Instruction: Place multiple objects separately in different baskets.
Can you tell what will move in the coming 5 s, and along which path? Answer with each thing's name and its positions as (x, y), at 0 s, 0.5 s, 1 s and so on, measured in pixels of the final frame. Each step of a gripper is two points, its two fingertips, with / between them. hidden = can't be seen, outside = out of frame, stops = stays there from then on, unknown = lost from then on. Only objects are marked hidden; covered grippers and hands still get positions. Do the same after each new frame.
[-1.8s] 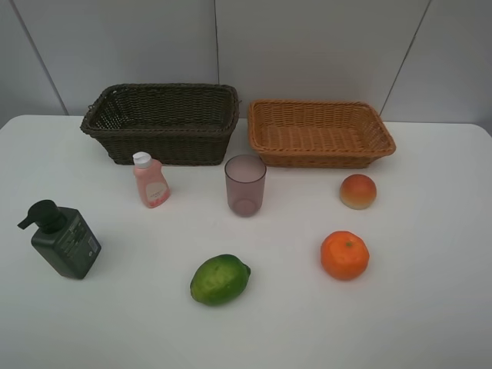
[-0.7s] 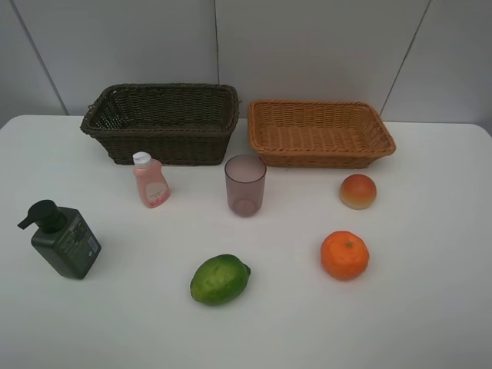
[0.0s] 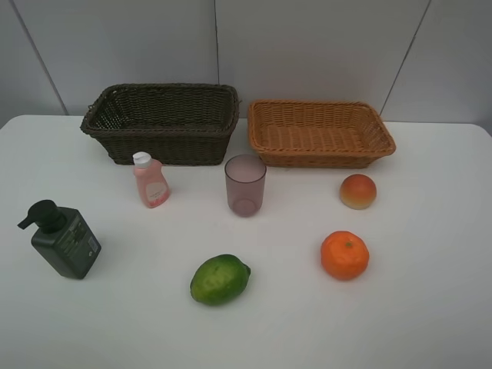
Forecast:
red-yellow peach: (358, 191) (358, 191) (358, 191) (358, 191) (358, 191) (358, 191) (358, 191) (358, 191) (359, 191) (360, 191) (358, 167)
right gripper: outside outside (417, 159)/(487, 158) (379, 169)/(441, 166) (344, 175)/(398, 173) (337, 179)/(389, 178) (335, 189)/(385, 185) (332, 198)/(381, 193) (337, 197)/(380, 192) (342, 196)/(379, 190) (341, 171)/(377, 166)

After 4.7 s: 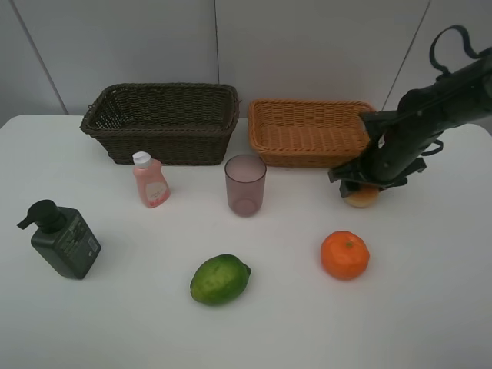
red-yellow peach: (361, 191) (357, 153) (353, 115) (333, 128) (324, 137) stops
right gripper: (344, 195)/(379, 190) (340, 158)/(376, 153) (336, 121)/(373, 115) (318, 132)/(350, 128) (304, 135)/(347, 131) (313, 152)/(363, 145) (332, 225)/(346, 194) (354, 264)/(341, 207) (354, 278)/(337, 217) (346, 283)/(330, 224) (343, 288)/(327, 231)

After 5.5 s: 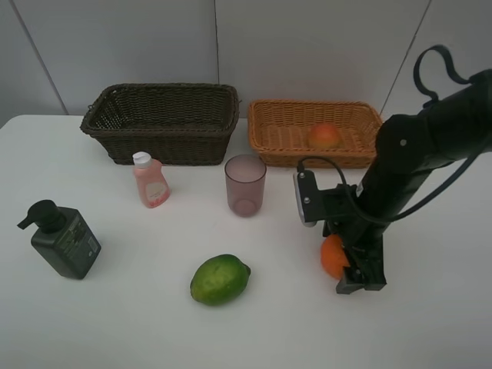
orange: (344, 254) (345, 253) (345, 253) (339, 234) (327, 174) (310, 130) (292, 119) (287, 122) (284, 126) stops
right gripper: (338, 291)/(325, 235) (339, 280)/(327, 237) (339, 280)/(327, 238) (328, 260)/(327, 217) (307, 191)/(336, 159) (287, 139)/(329, 120) (271, 125)/(309, 113) (270, 120)/(312, 110) (272, 117)/(320, 107) (319, 119)/(370, 111) (424, 126)/(475, 125)

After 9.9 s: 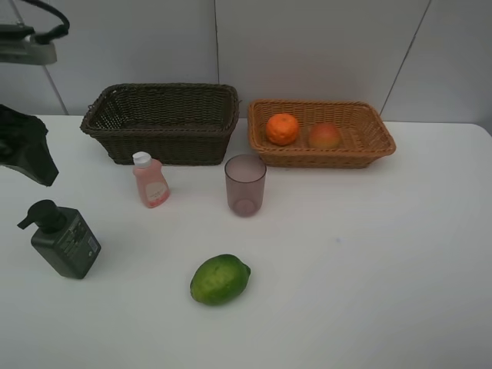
dark green pump bottle: (63, 239) (63, 239) (63, 239) (63, 239) (64, 239) (69, 235) (71, 234) (71, 194) (81, 136) (117, 87) (135, 101)
left gripper: (50, 184)/(0, 178) (65, 207)/(1, 201) (75, 216)/(15, 211) (90, 226)/(31, 221) (100, 232)/(43, 227) (95, 229)/(52, 225) (92, 228)/(55, 224) (93, 187)/(54, 182) (102, 128)/(64, 124) (132, 79)/(102, 77) (146, 98)/(120, 95)

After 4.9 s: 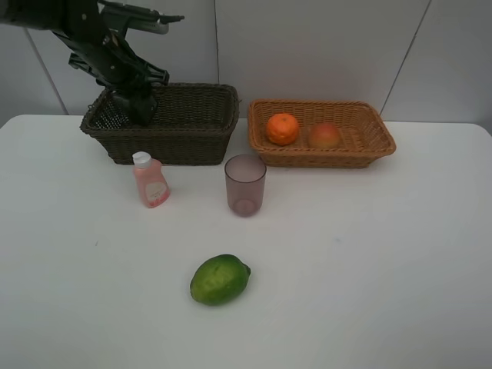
pink bottle with white cap: (151, 181) (151, 181) (151, 181) (151, 181) (151, 181) (151, 181) (151, 181) (151, 181) (150, 181) (147, 166) (143, 147)
left gripper: (147, 96)/(120, 93) (145, 105)/(119, 102) (149, 100)/(114, 95) (152, 94)/(109, 88) (158, 107)/(109, 98) (164, 143)/(115, 131) (168, 173)/(124, 160) (172, 184)/(131, 169) (166, 183)/(139, 172) (161, 165)/(135, 155) (157, 144)/(130, 135)

